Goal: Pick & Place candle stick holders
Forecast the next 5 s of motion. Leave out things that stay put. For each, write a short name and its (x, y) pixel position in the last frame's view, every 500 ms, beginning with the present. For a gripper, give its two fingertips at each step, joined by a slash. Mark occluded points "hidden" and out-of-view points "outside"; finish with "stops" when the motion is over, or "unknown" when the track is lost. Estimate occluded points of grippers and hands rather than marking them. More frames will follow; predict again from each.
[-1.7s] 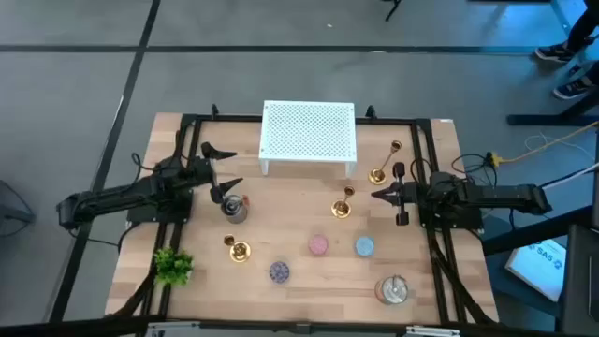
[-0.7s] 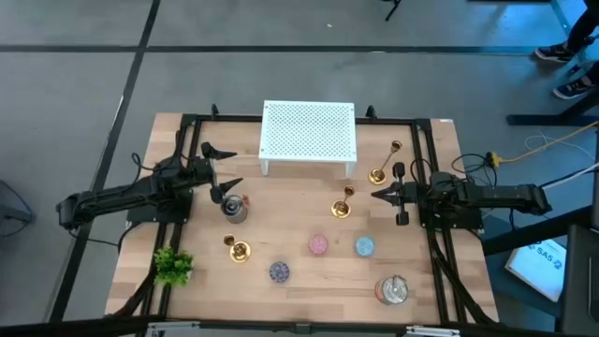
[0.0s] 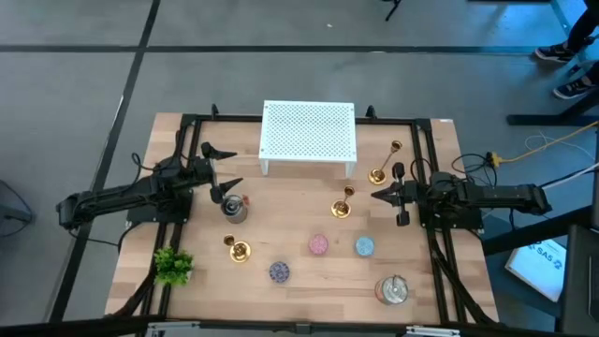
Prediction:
tall gold candlestick holder: (385, 164) (385, 164) (385, 164) (385, 164) (385, 164) (385, 164) (384, 164) (384, 163) (384, 163) (387, 137) (382, 101)
robot's right gripper: (372, 195)/(372, 195) (373, 194)/(373, 194) (375, 192)/(375, 192) (375, 198)/(374, 193) (385, 192)/(385, 183) (393, 164)/(398, 157) (389, 159)/(396, 153) (387, 155)/(392, 152) (389, 153)/(389, 153) (396, 128)/(396, 127) (388, 91)/(388, 91)

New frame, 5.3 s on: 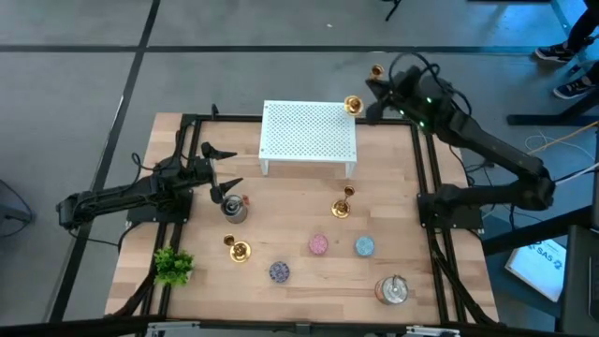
tall gold candlestick holder: (364, 90) (351, 92) (349, 93) (346, 93) stops
robot's right gripper: (366, 80)/(366, 80) (353, 81)/(354, 81) (353, 81)/(353, 81) (349, 81)/(350, 80) (347, 88)/(354, 82) (365, 128)/(370, 118) (370, 171)/(372, 161) (358, 201)/(359, 191) (344, 203)/(344, 193) (343, 199)/(343, 197) (341, 196)/(340, 195)

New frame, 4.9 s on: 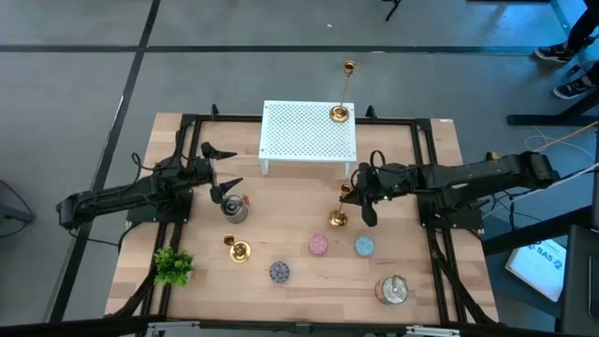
short gold candlestick holder: (341, 206) (344, 168) (347, 124) (342, 118) stops
robot's left gripper: (238, 155)/(243, 178) (238, 155)/(243, 178) (238, 155)/(243, 178) (238, 155)/(243, 178) (238, 155)/(243, 178) (238, 155)/(243, 178) (238, 155)/(243, 178) (238, 155)/(243, 178) (239, 158)/(243, 180) (241, 193)/(227, 216) (241, 191)/(228, 214)
robot's right gripper: (340, 199)/(340, 199) (348, 156)/(348, 155) (347, 118)/(347, 117) (342, 111)/(343, 111) (344, 112)/(345, 110) (350, 119)/(355, 110) (371, 156)/(376, 143) (351, 186)/(351, 173) (344, 184)/(345, 171) (341, 204)/(338, 189) (340, 202)/(337, 187)

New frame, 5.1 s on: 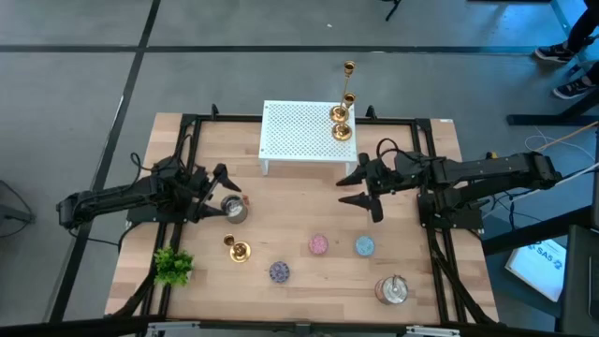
gold candlestick holder: (237, 248) (237, 248) (237, 248) (237, 248) (237, 248) (238, 247) (258, 216) (287, 184) (305, 182) stops
robot's left gripper: (241, 192)/(228, 214) (238, 210)/(221, 230) (241, 219)/(226, 239) (241, 229)/(227, 249) (244, 238)/(234, 253) (241, 245)/(241, 245) (263, 211)/(263, 212) (294, 177)/(294, 178) (312, 172)/(312, 173) stops
robot's right gripper: (339, 199)/(337, 184) (336, 193)/(336, 178) (330, 197)/(331, 183) (328, 197)/(329, 183) (328, 196)/(328, 182) (328, 197)/(328, 183) (321, 198)/(321, 183) (307, 186)/(308, 173) stops

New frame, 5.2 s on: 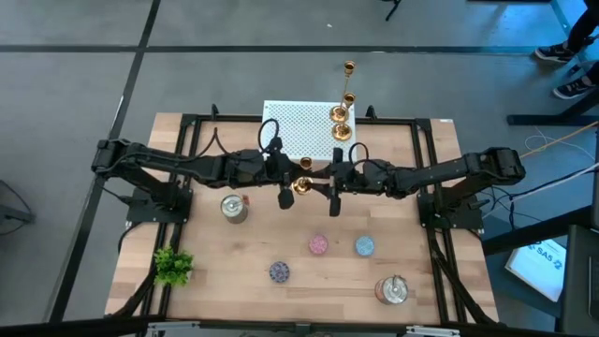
gold candlestick holder: (303, 176) (303, 182) (308, 181) (319, 171) (330, 161) (341, 145) (347, 131) stops
robot's left gripper: (311, 171)/(311, 171) (311, 175)/(311, 176) (315, 175)/(315, 176) (315, 174)/(315, 176) (295, 164)/(296, 176) (273, 174)/(273, 186) (263, 176)/(263, 187) (263, 176)/(263, 187) (263, 177)/(263, 188) (263, 179)/(263, 190) (247, 188)/(247, 199)
robot's right gripper: (304, 181)/(305, 173) (305, 179)/(306, 171) (304, 178)/(305, 172) (305, 177)/(305, 176) (318, 164)/(318, 164) (340, 136)/(340, 136) (347, 128)/(348, 127) (344, 128)/(344, 128) (343, 129)/(344, 128) (340, 138)/(345, 129) (346, 178)/(347, 165)

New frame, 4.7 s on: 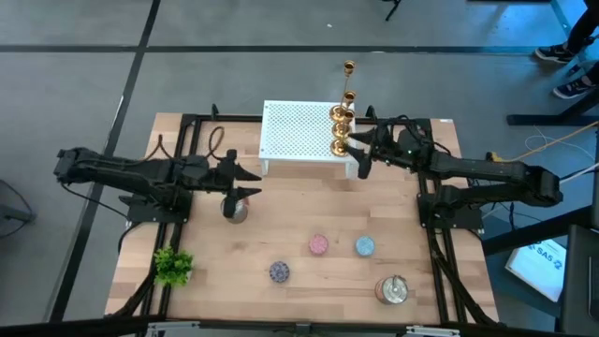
dark blue patterned candle tin: (279, 271) (279, 271) (279, 271) (279, 271) (279, 271) (279, 271) (279, 271) (279, 271) (279, 271) (278, 264) (281, 248)
robot's left gripper: (261, 180)/(261, 190) (253, 196)/(252, 210) (271, 243)/(262, 259) (285, 268)/(274, 284) (289, 262)/(278, 278) (286, 263)/(276, 280) (285, 263)/(273, 282) (286, 265)/(273, 283) (284, 265)/(274, 280) (283, 259)/(273, 275) (283, 245)/(274, 262)
robot's right gripper: (342, 148)/(348, 137) (347, 193)/(346, 180) (345, 206)/(342, 192) (338, 216)/(334, 201) (334, 224)/(331, 209) (332, 225)/(329, 210) (332, 225)/(329, 210) (331, 224)/(329, 209) (332, 224)/(329, 209) (334, 227)/(330, 212) (336, 232)/(331, 217)

